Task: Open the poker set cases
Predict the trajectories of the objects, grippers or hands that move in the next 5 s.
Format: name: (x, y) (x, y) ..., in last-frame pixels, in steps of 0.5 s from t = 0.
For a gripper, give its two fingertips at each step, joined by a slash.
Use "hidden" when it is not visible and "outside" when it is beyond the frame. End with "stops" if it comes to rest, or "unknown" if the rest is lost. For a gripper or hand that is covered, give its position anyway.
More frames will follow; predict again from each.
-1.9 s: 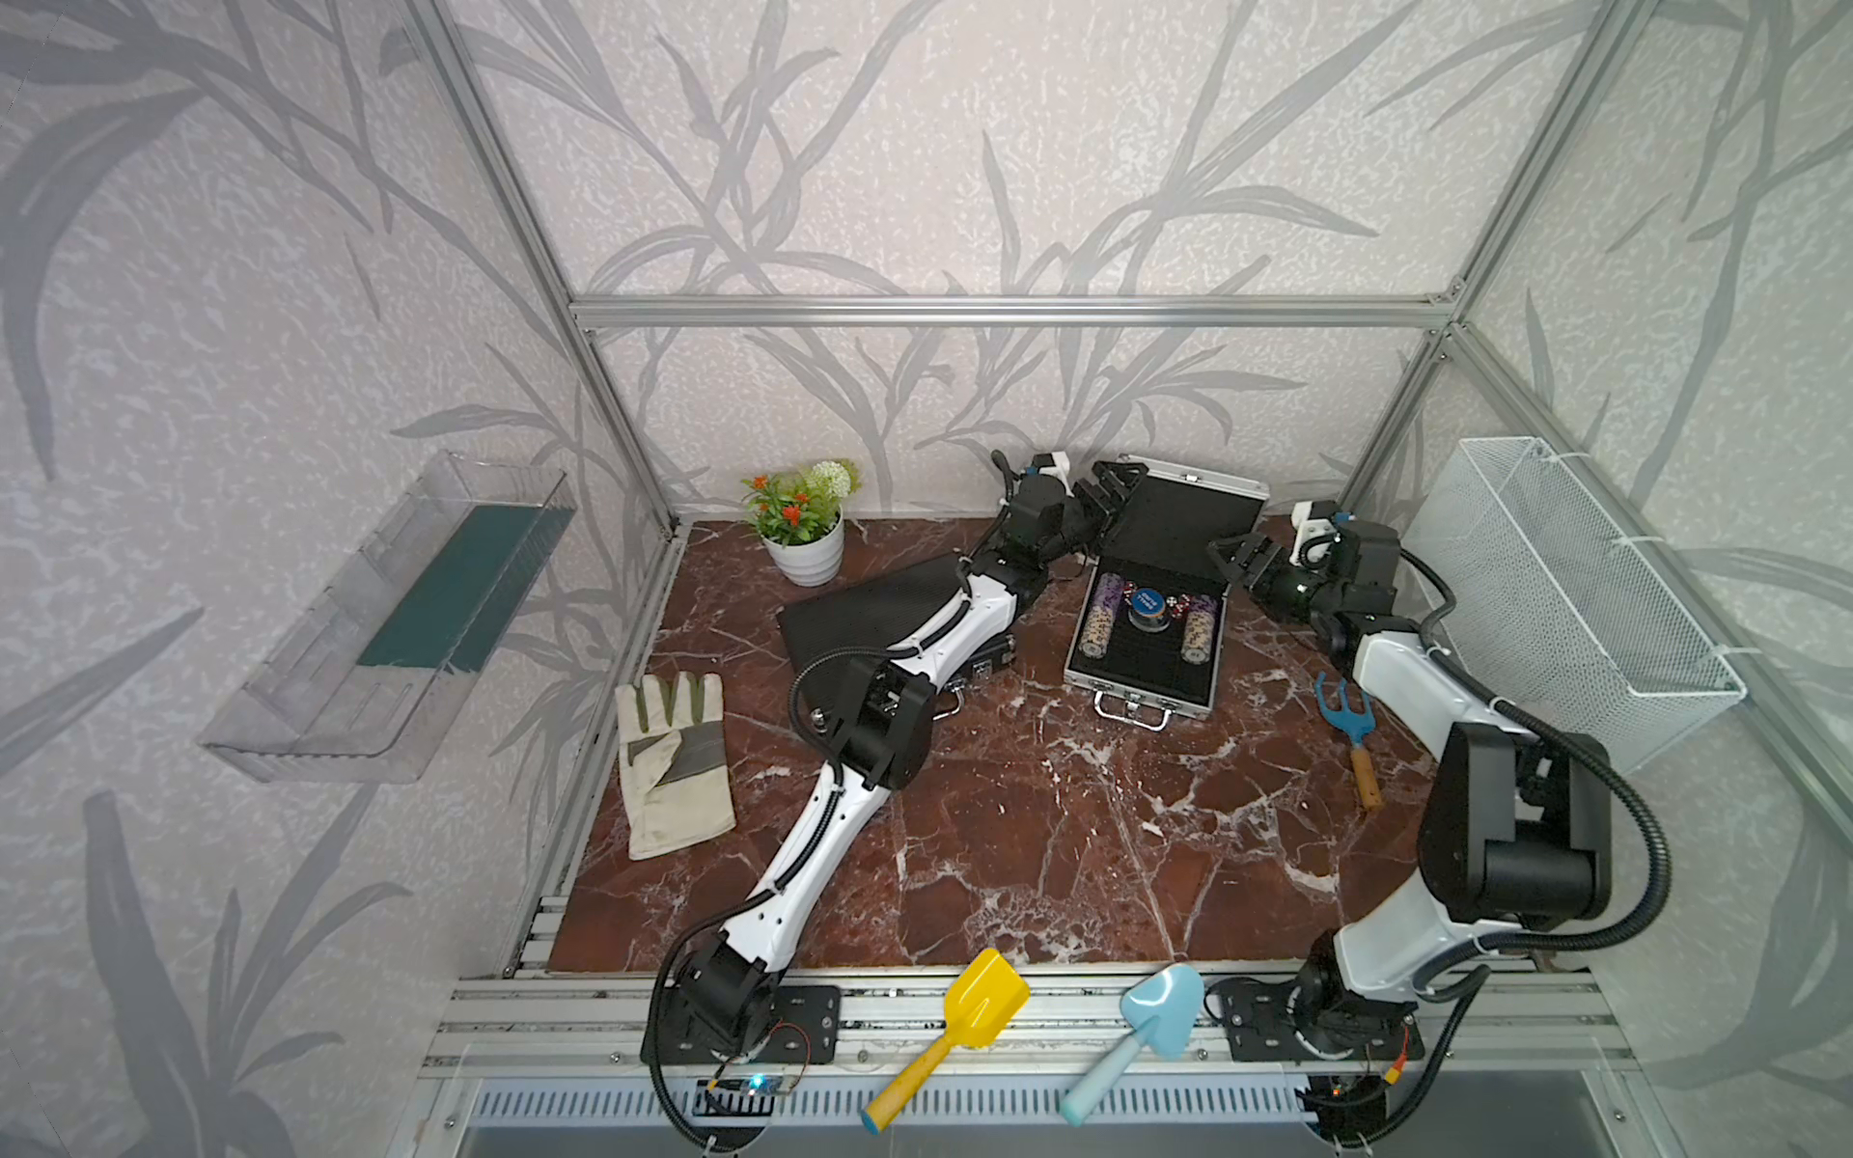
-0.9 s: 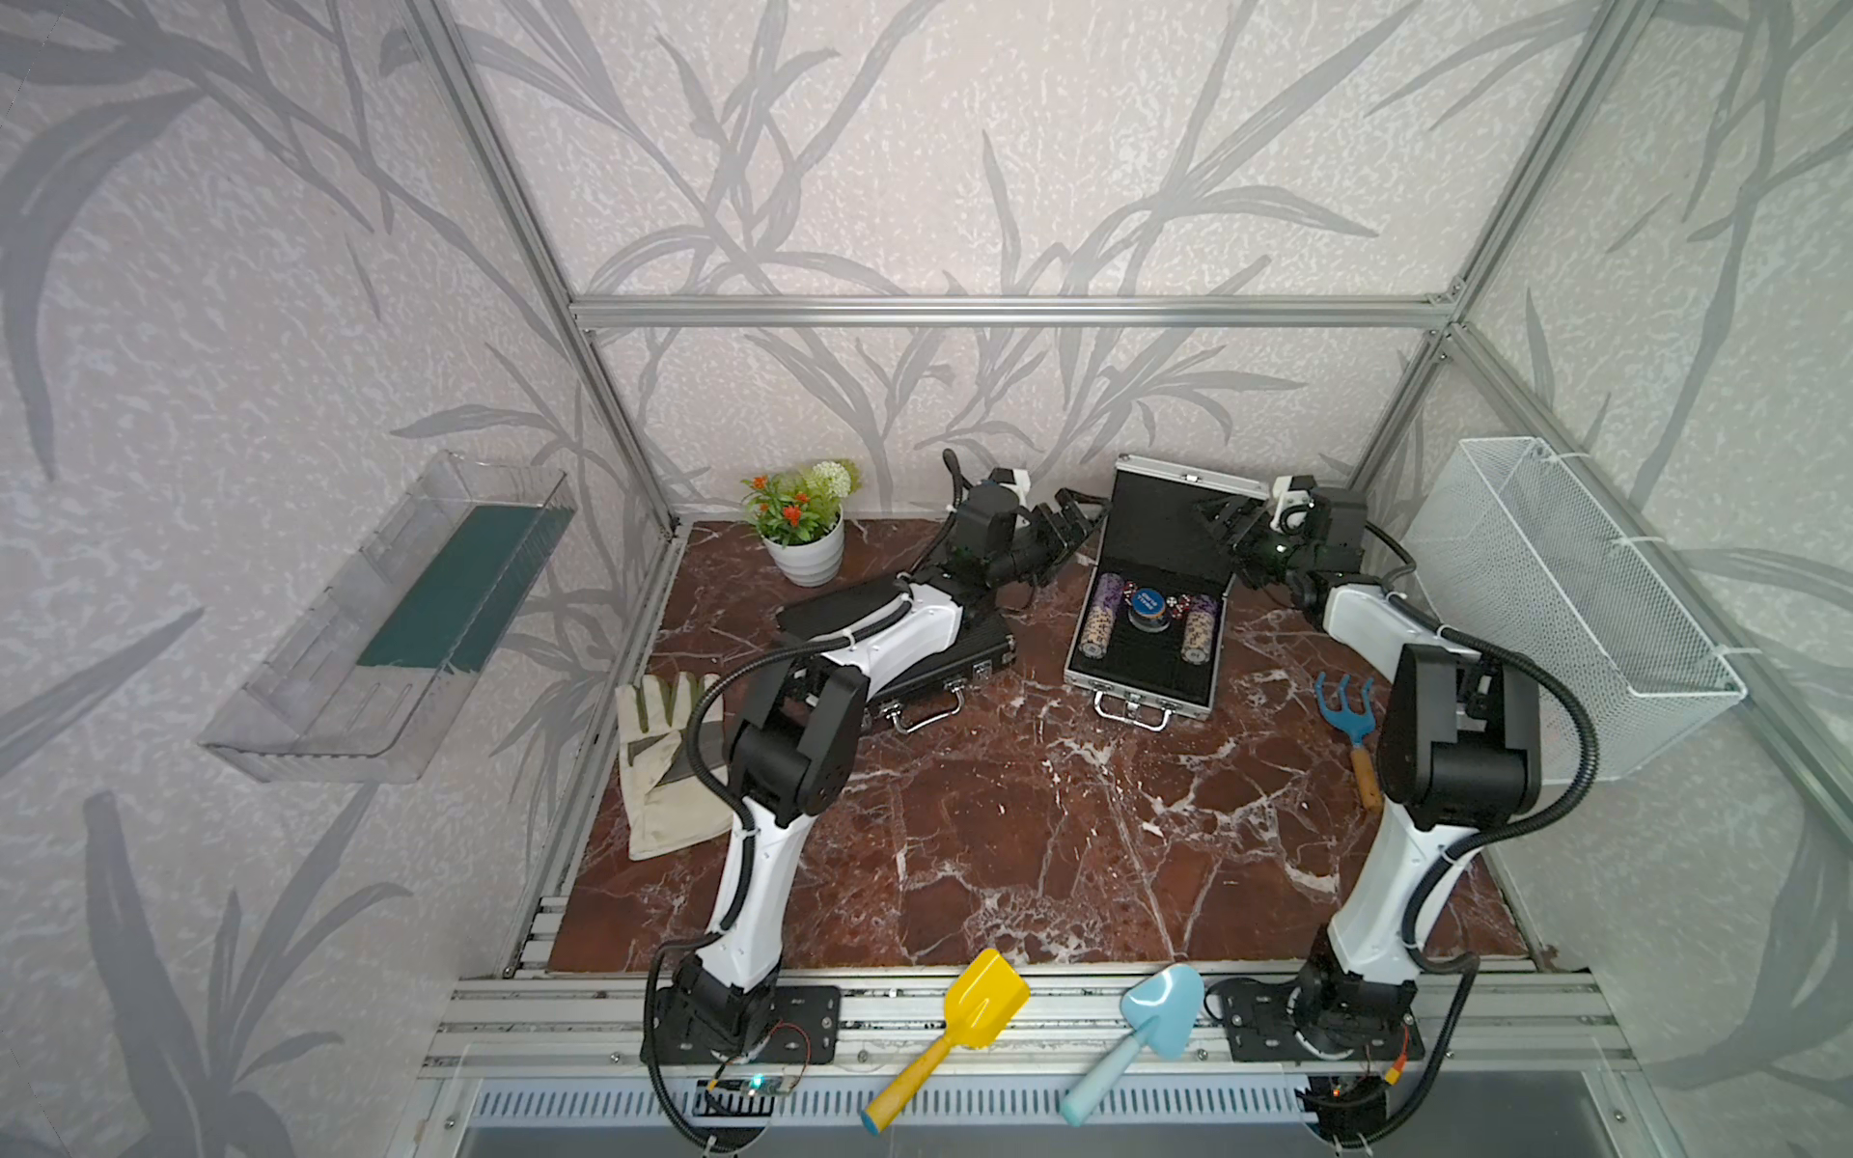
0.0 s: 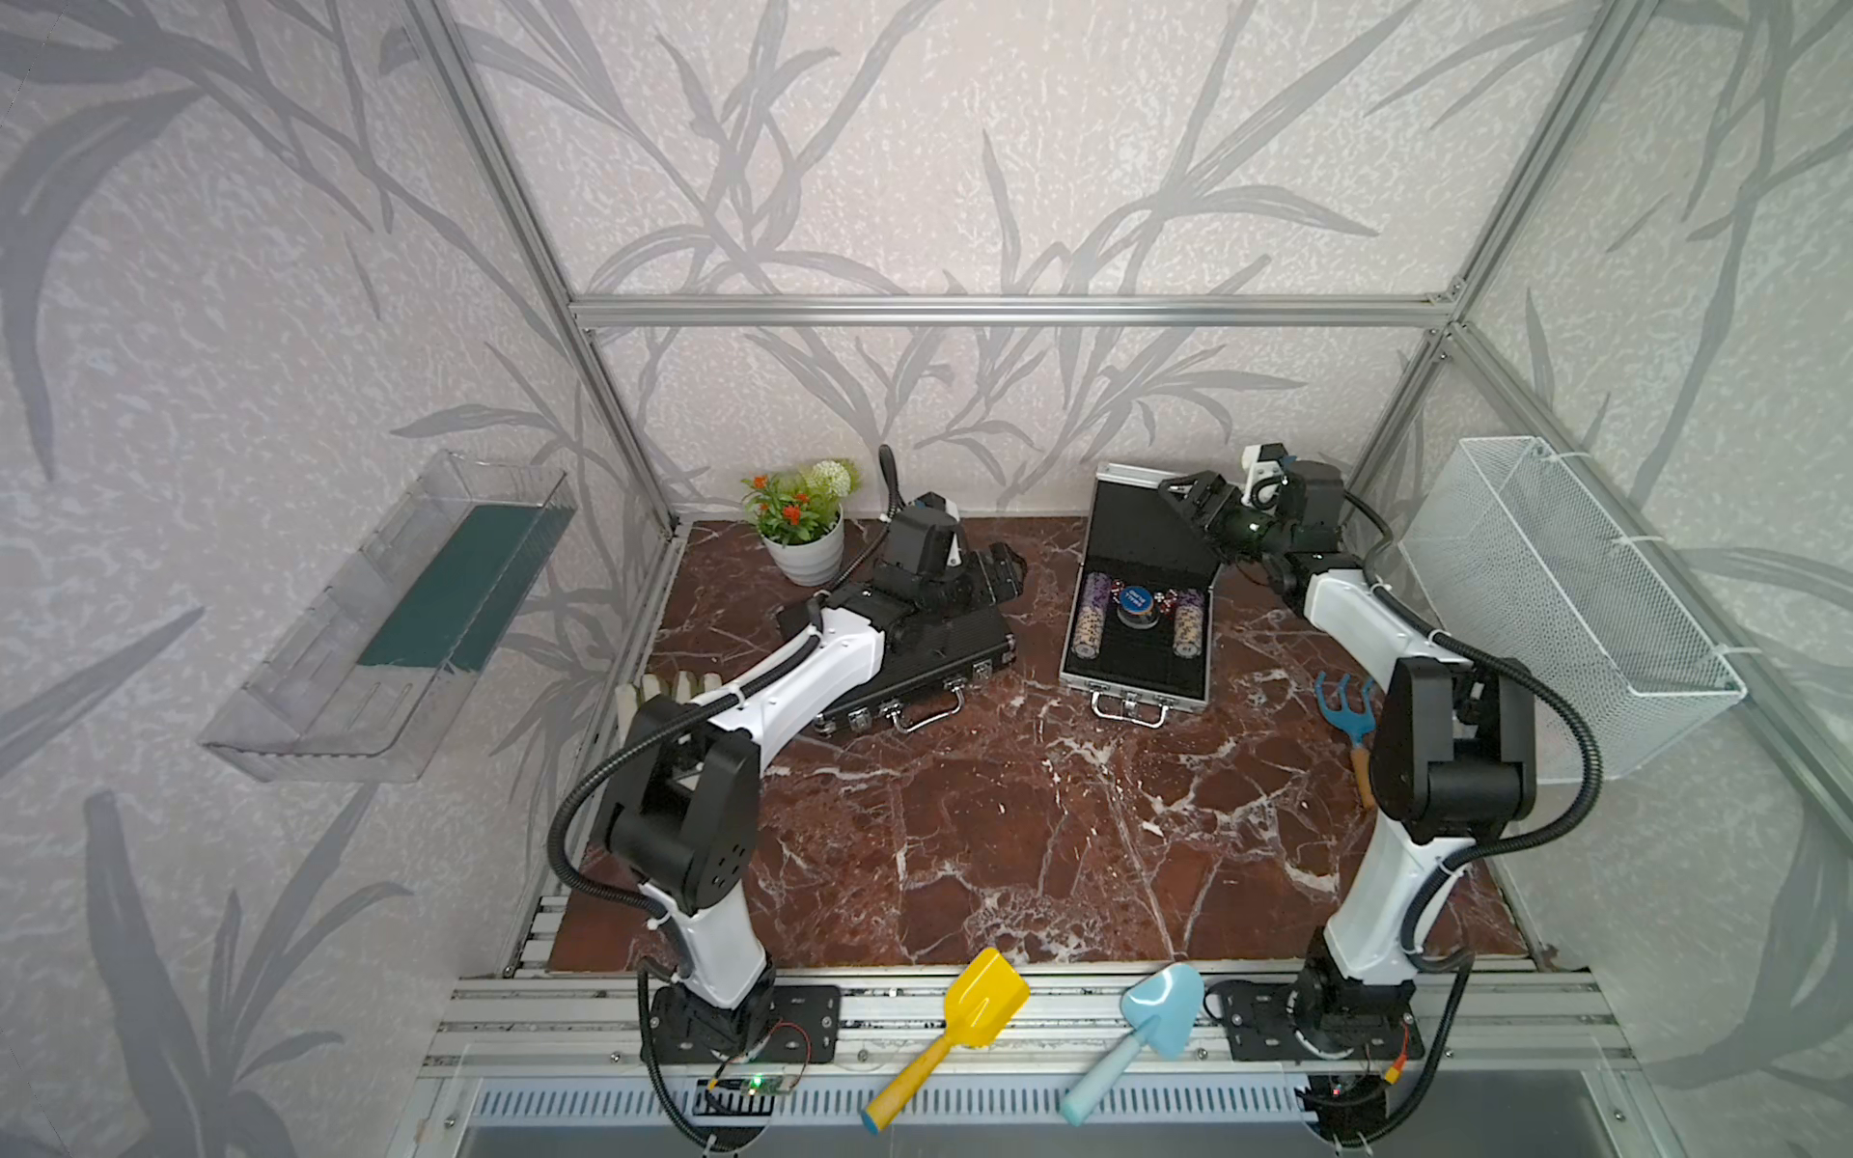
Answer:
small silver poker case: (1147, 588) (1149, 582) (1151, 582) (1152, 582) (1158, 583) (1183, 594) (1217, 620) stops
left gripper: (1019, 559)/(1013, 591) (1112, 608)/(1100, 637) (1084, 643)/(1069, 668) (1080, 657)/(1062, 680) (1099, 657)/(1079, 681) (1128, 675)/(1108, 699) (1163, 701)/(1145, 725) (1172, 702)/(1155, 728) (1168, 694)/(1150, 720) (1130, 663)/(1119, 693) (1074, 648)/(1067, 684)
right gripper: (1167, 489)/(1193, 524) (1167, 486)/(1193, 521) (1173, 488)/(1197, 523) (1179, 491)/(1202, 524) (1191, 498)/(1212, 532) (1211, 512)/(1230, 544) (1251, 529)/(1268, 561) (1250, 524)/(1268, 558) (1248, 522)/(1268, 556) (1240, 513)/(1262, 550) (1215, 492)/(1240, 530)

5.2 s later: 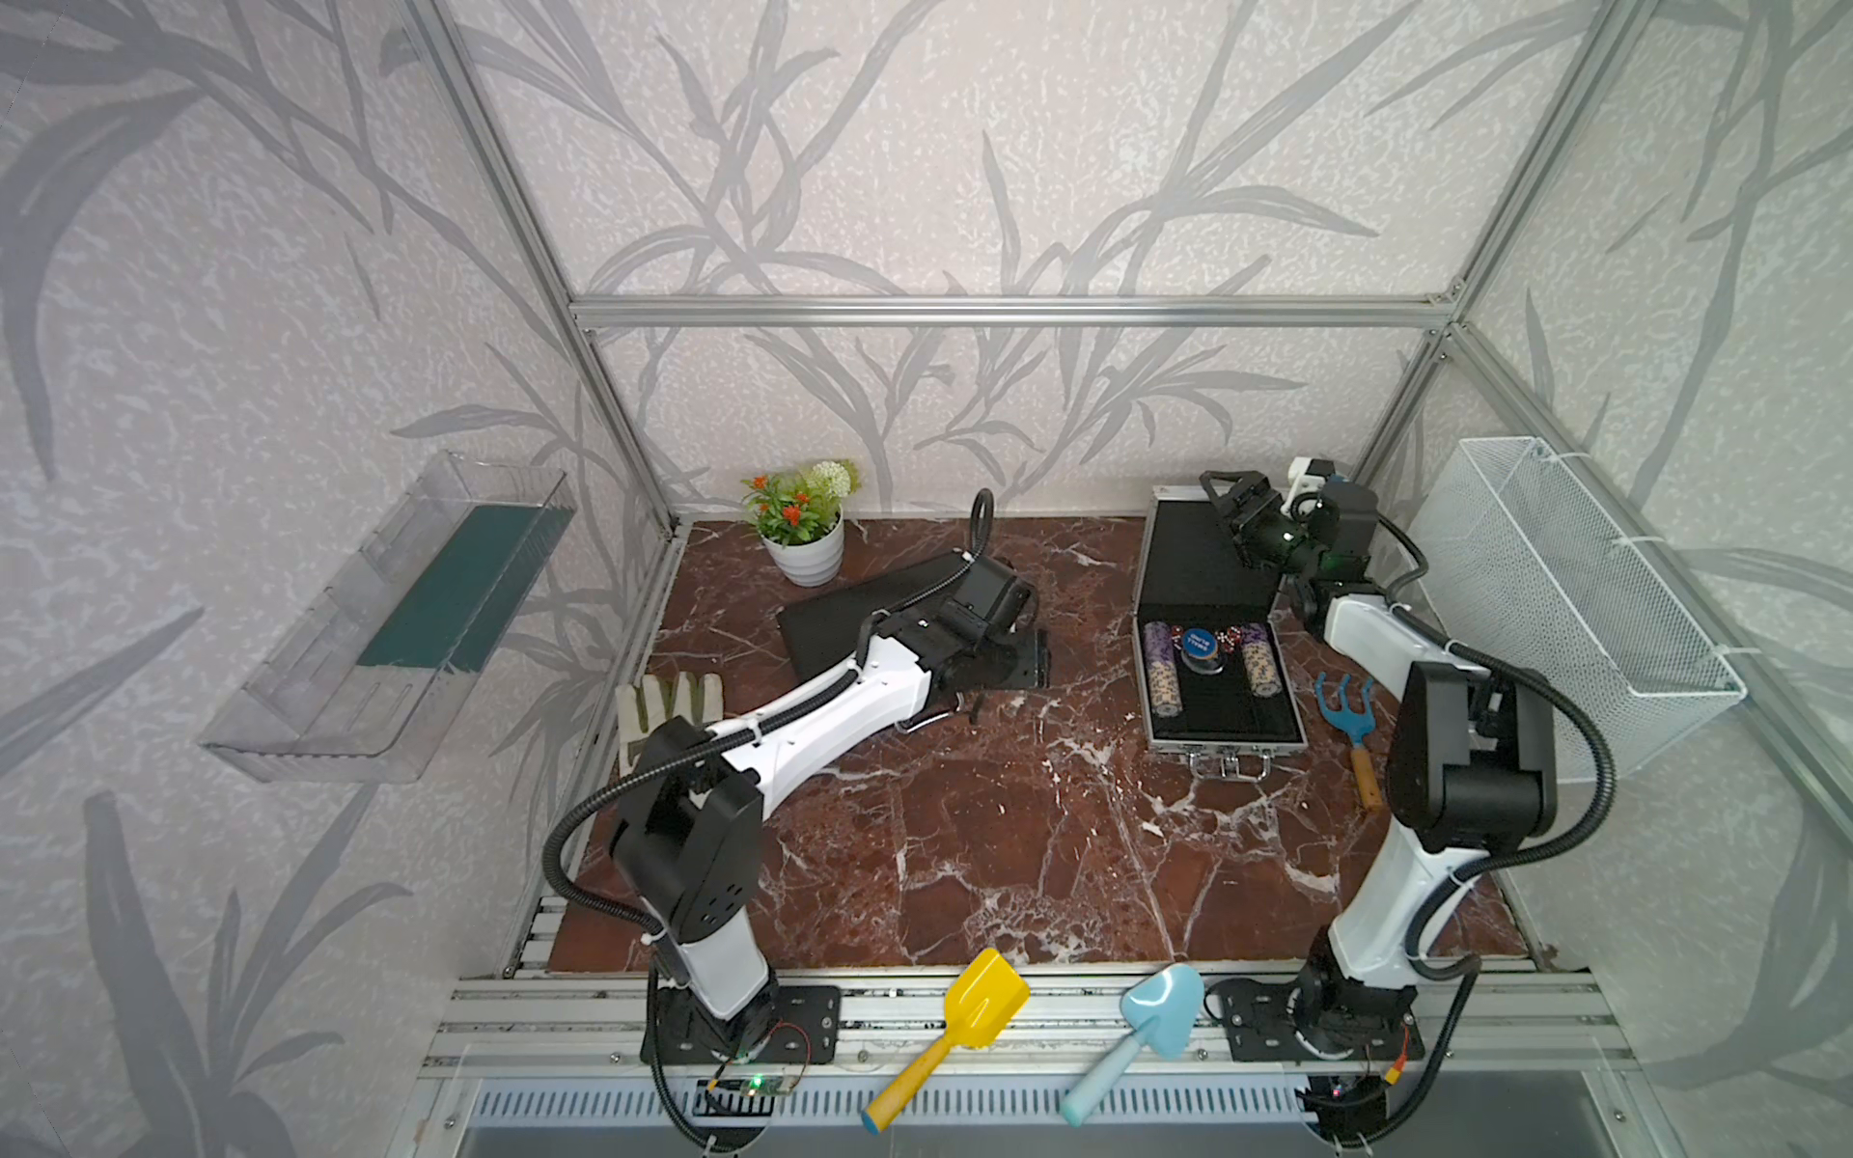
left gripper: (1048, 648)/(1042, 686) (1004, 643)/(996, 684) (934, 641)/(934, 682) (877, 647)/(883, 685) (840, 657)/(850, 691) (835, 664)/(849, 696) (840, 675)/(851, 704) (836, 670)/(844, 699) stops
right gripper: (1201, 481)/(1228, 518) (1193, 478)/(1219, 519) (1198, 483)/(1224, 523) (1174, 519)/(1203, 559) (1111, 574)/(1136, 611) (1012, 630)/(1024, 659) (999, 617)/(1011, 646) stops

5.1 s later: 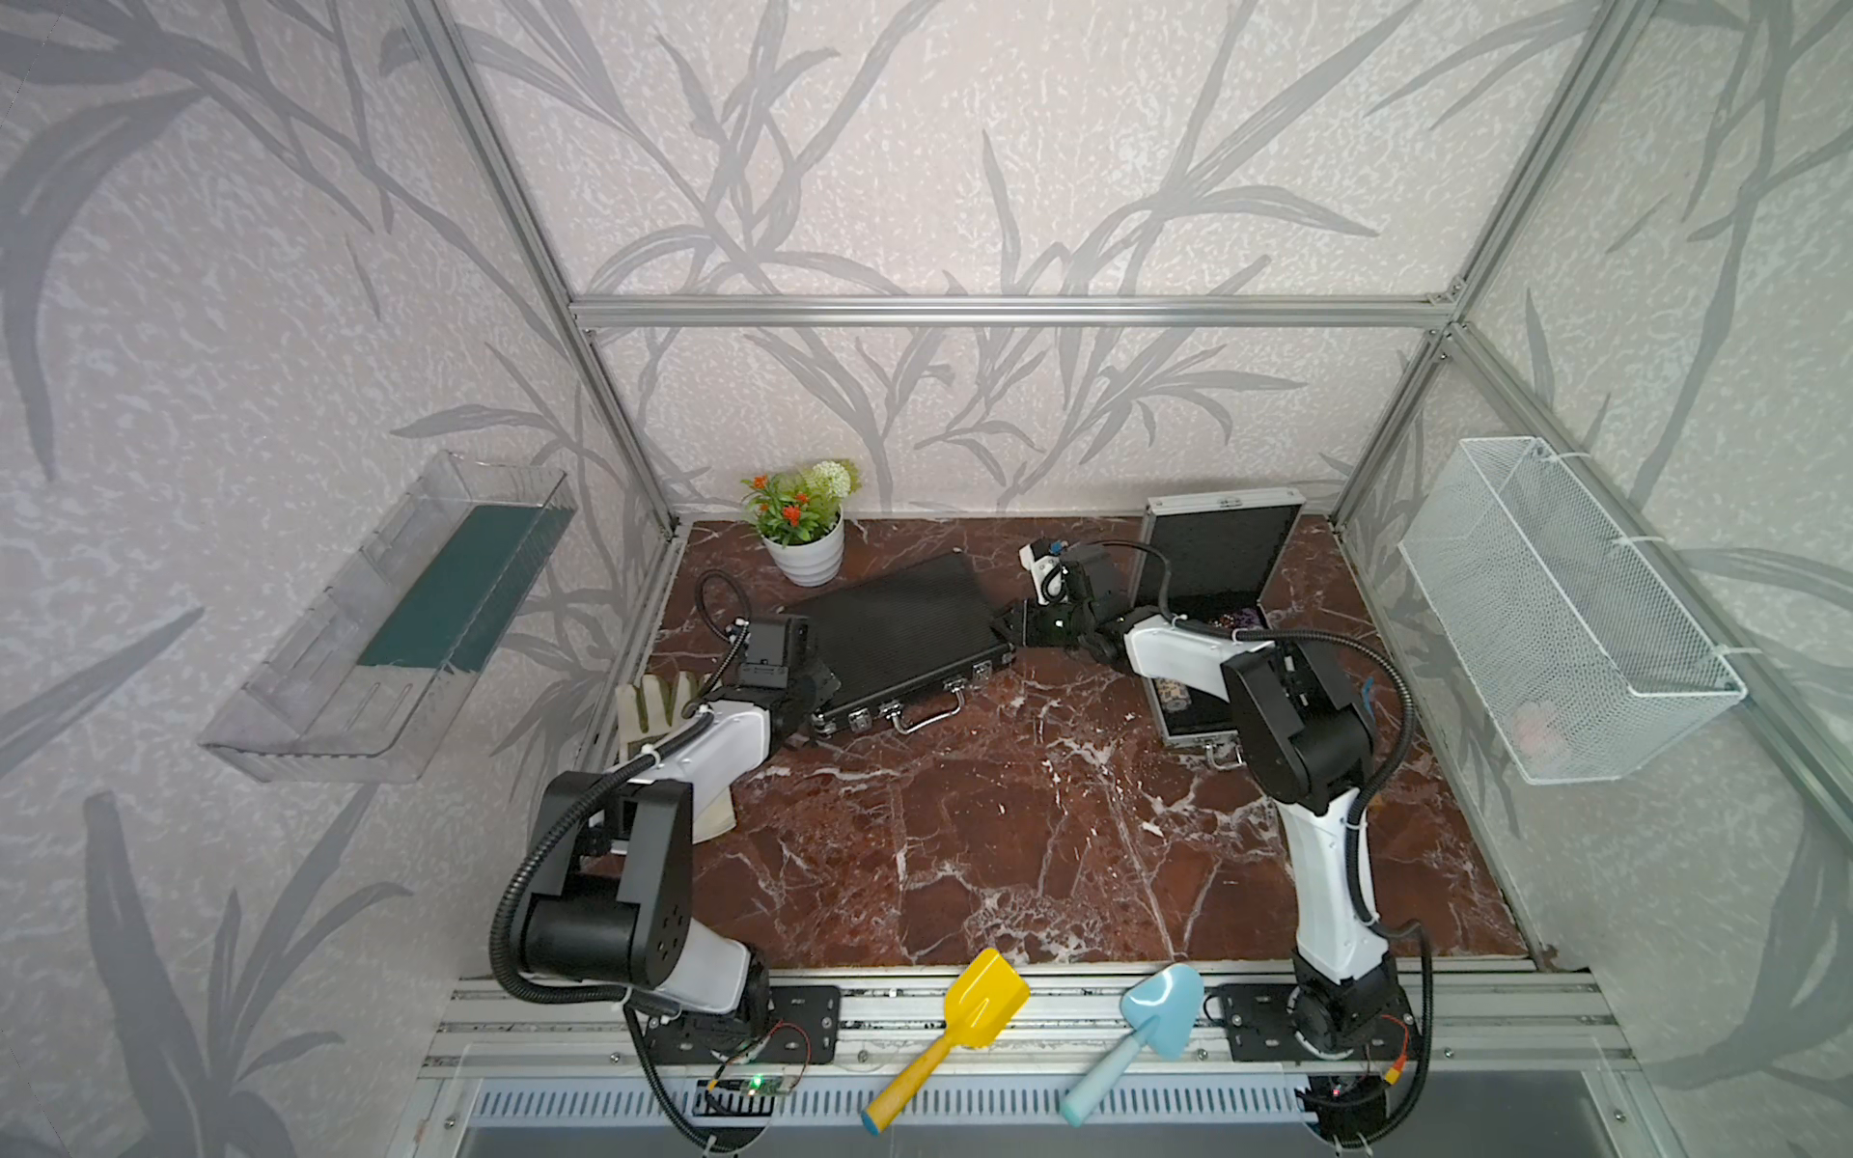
large black poker case: (898, 640) (906, 648) (921, 661) (920, 671) stops
left gripper: (828, 672)/(834, 701) (836, 667)/(842, 696) (848, 673)/(847, 705) (891, 693)/(885, 726) (883, 699)/(877, 730) (831, 691)/(825, 721) (799, 678)/(794, 707) (800, 667)/(797, 696) stops
right gripper: (996, 614)/(1007, 643) (1012, 639)/(1022, 667) (1028, 673)/(1037, 699) (1025, 703)/(1032, 730) (1018, 721)/(1024, 746) (1015, 730)/(1023, 754) stops

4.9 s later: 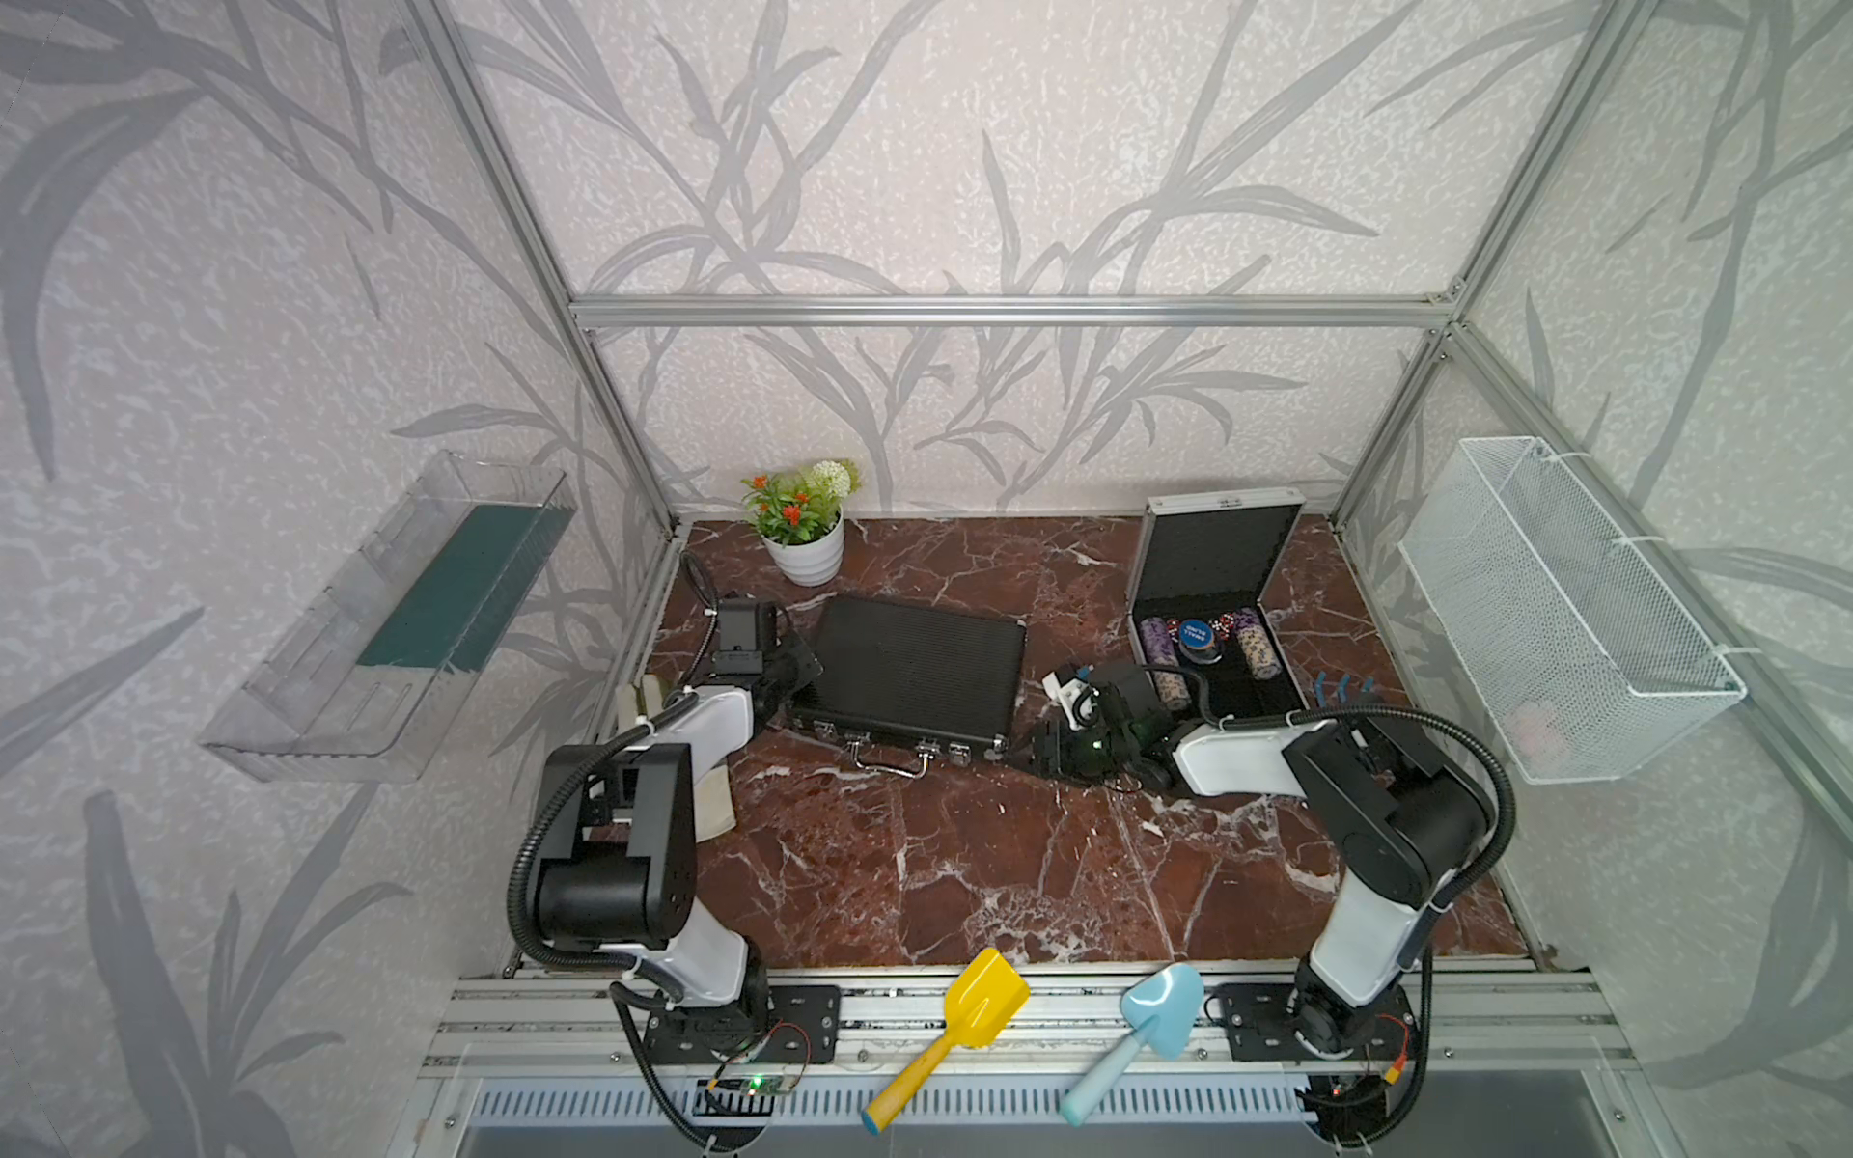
left gripper: (816, 660)/(811, 692) (814, 666)/(808, 695) (858, 668)/(852, 698) (874, 680)/(869, 712) (795, 689)/(789, 720) (802, 672)/(796, 701) (811, 663)/(808, 692) stops
right gripper: (1013, 741)/(1022, 767) (1015, 741)/(1024, 764) (1015, 732)/(1023, 756) (1017, 724)/(1025, 751) (1019, 717)/(1024, 746) (1016, 712)/(1022, 741) (1016, 709)/(1022, 738) (1016, 709)/(1022, 738) (1008, 703)/(1015, 731) (1003, 692)/(1010, 721) (1000, 681)/(1007, 710)

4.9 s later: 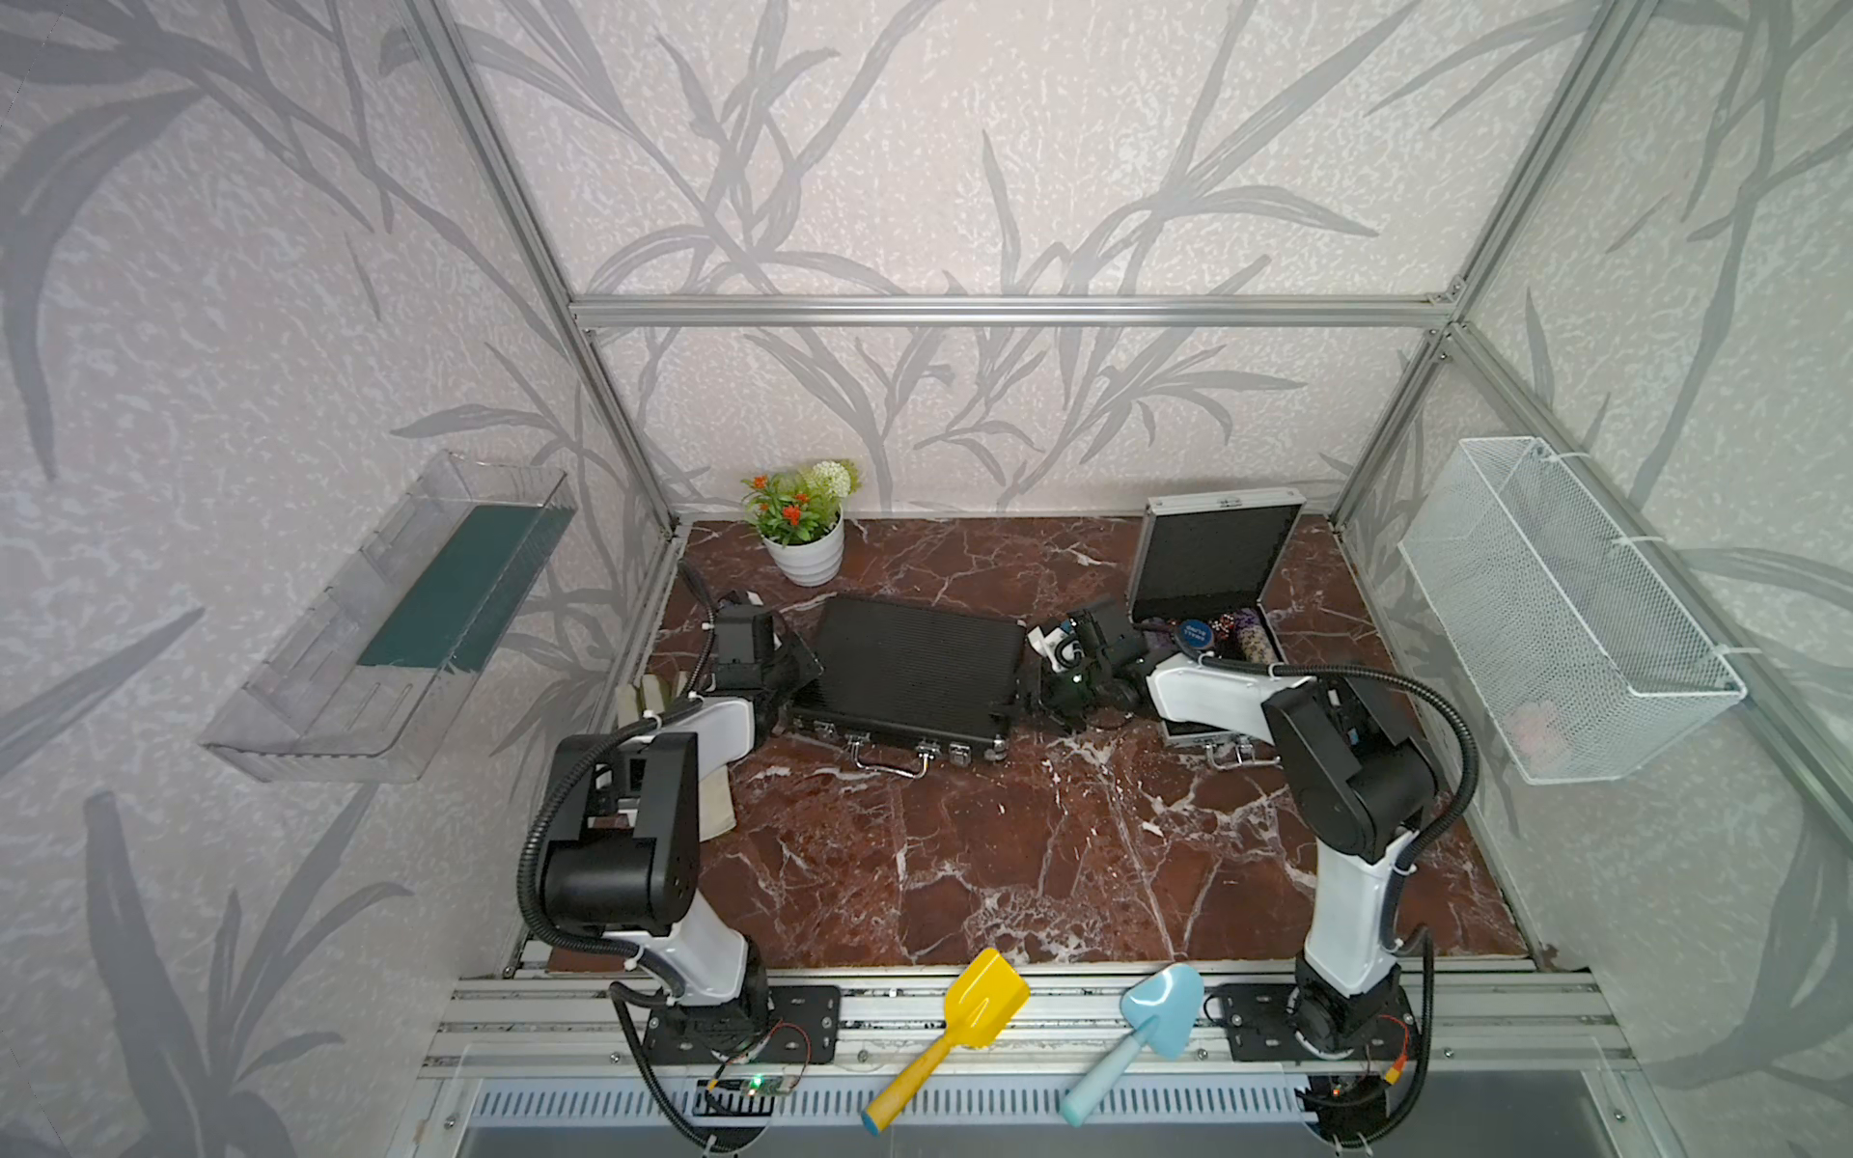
left gripper: (819, 663)/(814, 692) (820, 660)/(814, 690) (822, 653)/(816, 684) (822, 651)/(816, 683) (828, 663)/(825, 695) (837, 672)/(831, 703) (843, 688)/(836, 718) (849, 701)/(840, 730) stops
right gripper: (1002, 683)/(1007, 712) (1000, 662)/(1009, 690) (1009, 624)/(1020, 651) (1007, 605)/(1019, 631) (1013, 617)/(1025, 643) (1016, 622)/(1028, 648) (1019, 667)/(1030, 694) (1019, 705)/(1028, 731) stops

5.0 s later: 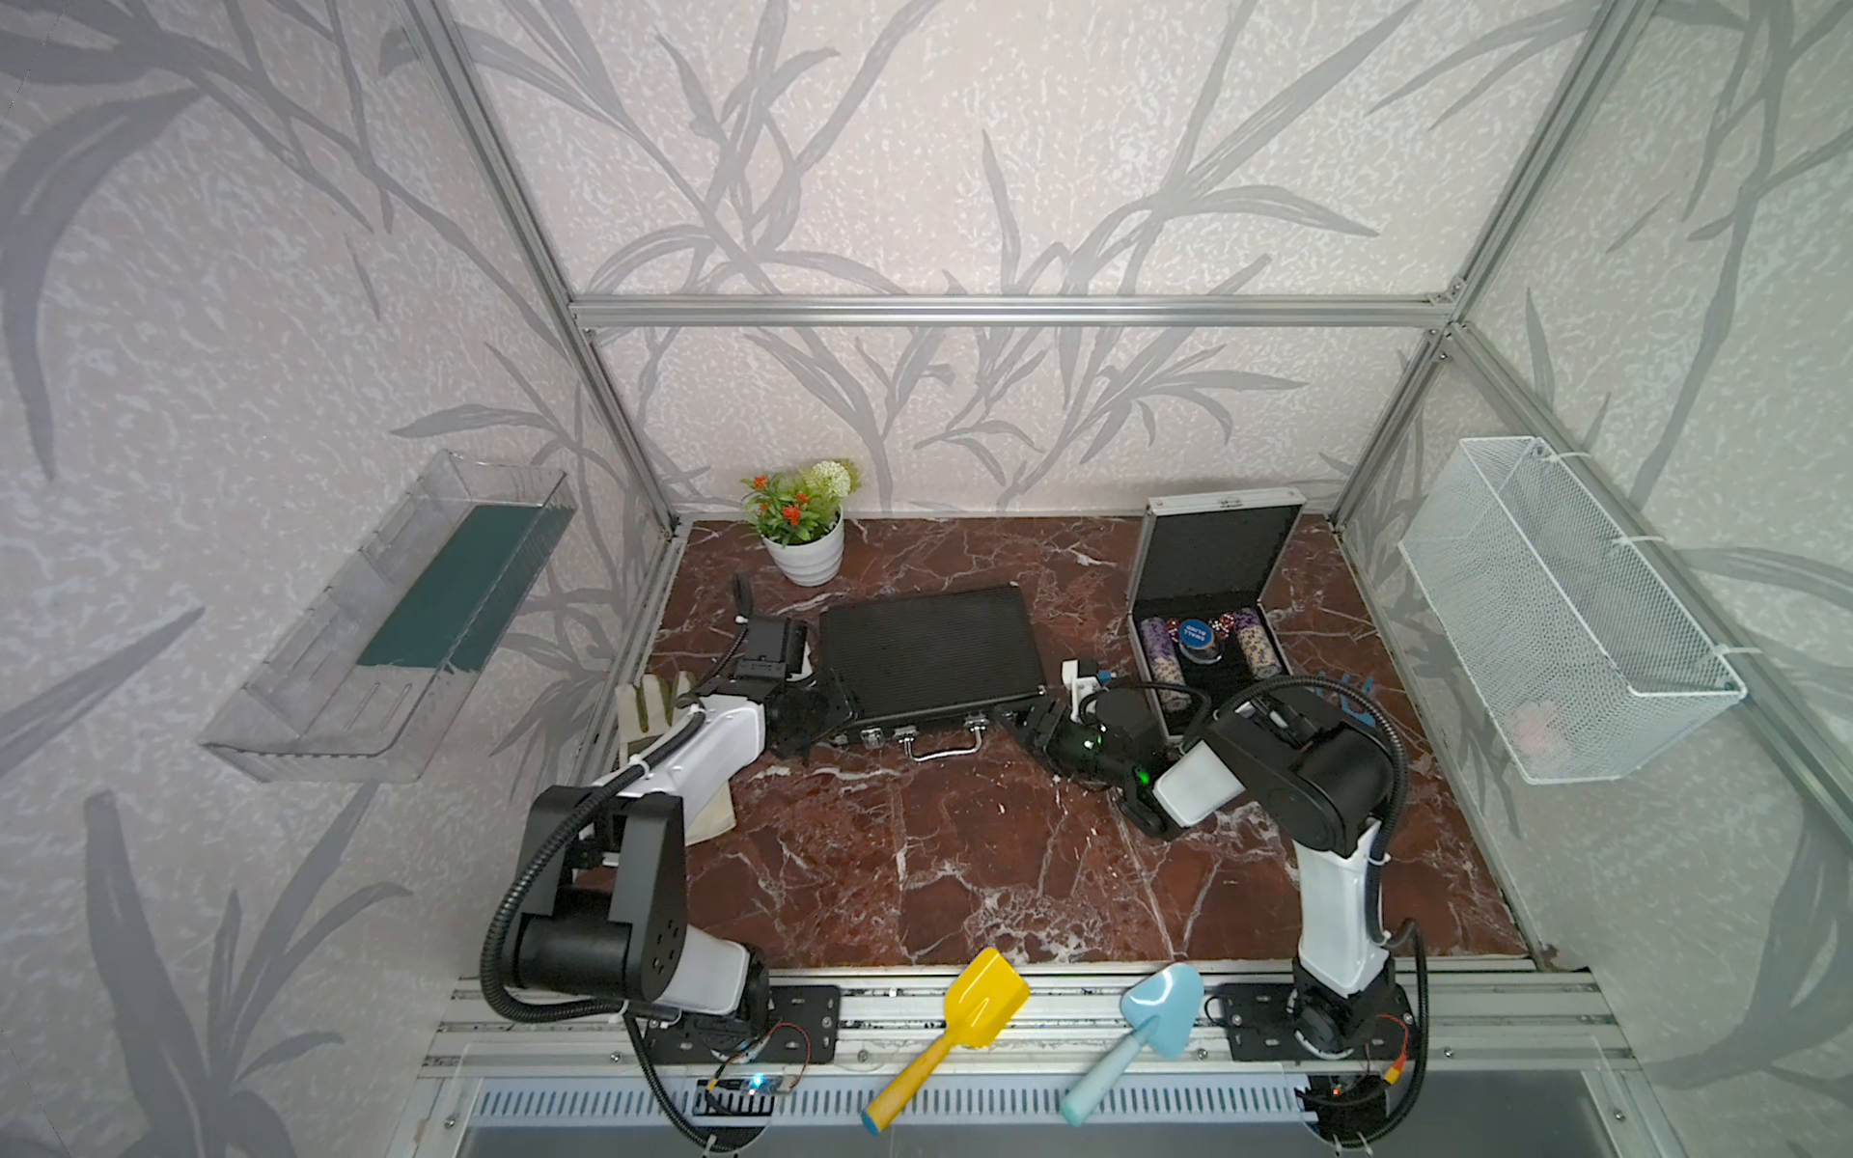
left gripper: (854, 701)/(843, 730) (854, 701)/(843, 730) (854, 701)/(843, 730) (848, 705)/(840, 734) (834, 730)/(828, 758) (883, 738)/(883, 767) (900, 732)/(892, 761) (899, 731)/(891, 760) (891, 732)/(887, 763) (876, 731)/(880, 763) (869, 727)/(874, 761)
right gripper: (1010, 712)/(1022, 738) (1013, 712)/(1025, 738) (1013, 715)/(1025, 741) (999, 680)/(1011, 709) (1002, 666)/(1016, 695) (1028, 677)/(1037, 706) (1034, 683)/(1039, 712) stops

